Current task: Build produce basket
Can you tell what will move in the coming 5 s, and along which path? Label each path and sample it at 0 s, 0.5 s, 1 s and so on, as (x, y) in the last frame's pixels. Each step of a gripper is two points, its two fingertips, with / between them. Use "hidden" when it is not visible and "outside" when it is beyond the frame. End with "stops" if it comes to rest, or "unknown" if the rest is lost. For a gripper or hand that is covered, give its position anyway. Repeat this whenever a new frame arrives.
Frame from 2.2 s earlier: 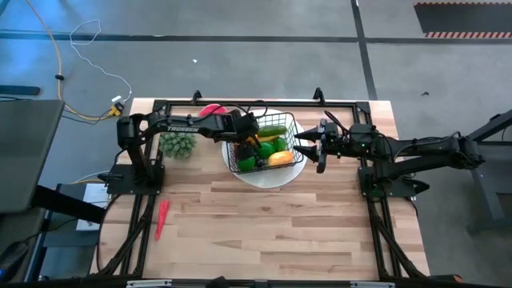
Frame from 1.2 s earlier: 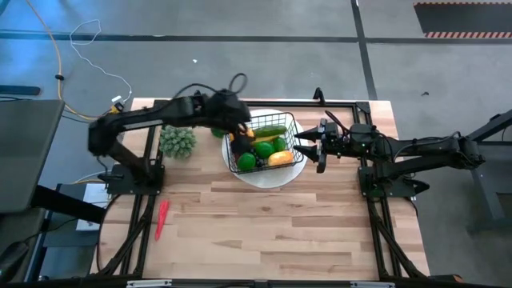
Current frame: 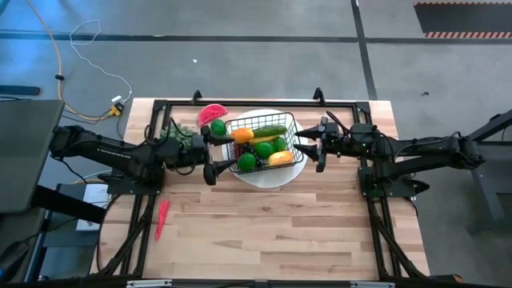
red chili pepper: (162, 218) (162, 218) (162, 218) (162, 218) (162, 218) (162, 218) (162, 219) (177, 219) (218, 192) (234, 145) (236, 143)
robot's left gripper: (235, 141)/(238, 160) (235, 140)/(238, 159) (234, 138)/(238, 155) (190, 180)/(203, 190) (160, 201)/(176, 211) (159, 205)/(175, 213) (161, 209)/(176, 215) (172, 215)/(177, 217) (229, 180)/(230, 183) (236, 137)/(235, 143) (237, 135)/(237, 141)

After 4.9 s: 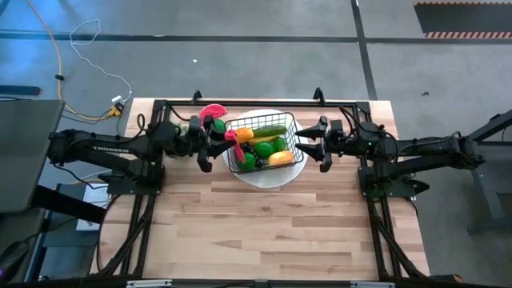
red chili pepper: (236, 144) (237, 138) (258, 133) (270, 132) (267, 135) (264, 138) stops
robot's left gripper: (237, 136)/(237, 141) (237, 128)/(238, 133) (267, 118)/(270, 124) (278, 131)/(280, 136) (273, 129)/(274, 135) (272, 129)/(274, 139) (261, 108)/(265, 120) (227, 121)/(228, 131) (222, 131)/(222, 143) stops

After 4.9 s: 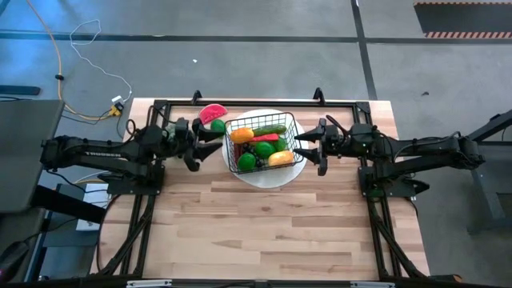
green avocado: (218, 128) (218, 128) (218, 128) (218, 128) (218, 128) (218, 128) (218, 128) (219, 128) (222, 129) (222, 128) (223, 104)
robot's left gripper: (224, 134)/(223, 144) (224, 133)/(224, 146) (225, 131)/(227, 147) (214, 94)/(226, 101) (215, 107)/(230, 107) (211, 120)/(226, 116) (210, 126)/(225, 123) (212, 132)/(227, 127) (215, 133)/(230, 128) (218, 134)/(231, 130) (220, 124)/(232, 121)

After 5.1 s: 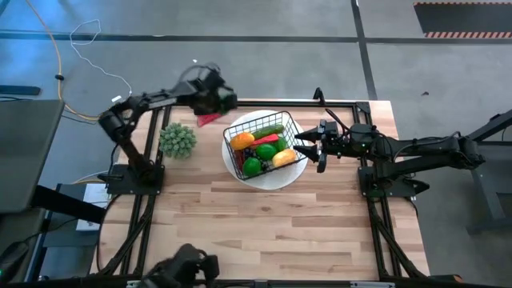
green avocado: (223, 98) (224, 86) (233, 133) (234, 142) (234, 141) (234, 139) (260, 136) (282, 134) (286, 137) (286, 134) (286, 142)
robot's left gripper: (220, 113)/(232, 111) (225, 85)/(232, 91) (242, 137)/(243, 149) (242, 140)/(243, 156) (242, 140)/(243, 156) (241, 137)/(242, 151) (258, 130)/(264, 143) (280, 133)/(286, 145) (281, 136)/(287, 148) (280, 130)/(286, 143) (280, 131)/(287, 148)

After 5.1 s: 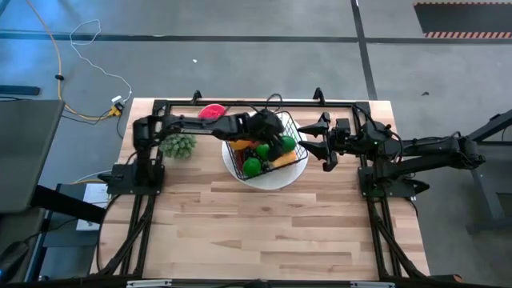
robot's left gripper: (280, 129)/(286, 146) (262, 107)/(266, 129) (232, 133)/(229, 153) (228, 131)/(224, 151) (228, 130)/(225, 151) (227, 127)/(226, 148) (219, 94)/(229, 107) (201, 90)/(217, 98) (203, 108)/(217, 116) (204, 113)/(217, 121) (207, 115)/(217, 123)

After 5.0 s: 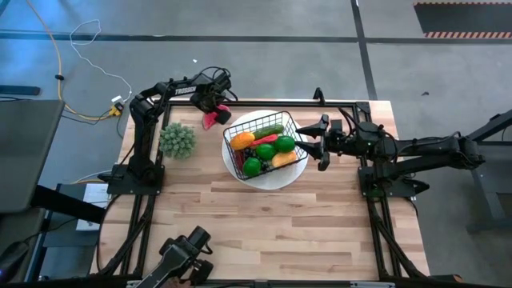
watermelon slice: (214, 115) (215, 106) (229, 82) (232, 137) (233, 138) (233, 137) (241, 137) (262, 139) (271, 144) stops
robot's left gripper: (207, 115)/(217, 123) (208, 105)/(217, 111) (227, 79)/(235, 86) (237, 130)/(236, 141) (238, 131)/(238, 144) (237, 130)/(238, 143) (239, 129)/(241, 141) (262, 128)/(268, 140) (266, 141)/(271, 152) (266, 142)/(271, 153) (263, 138)/(271, 152)

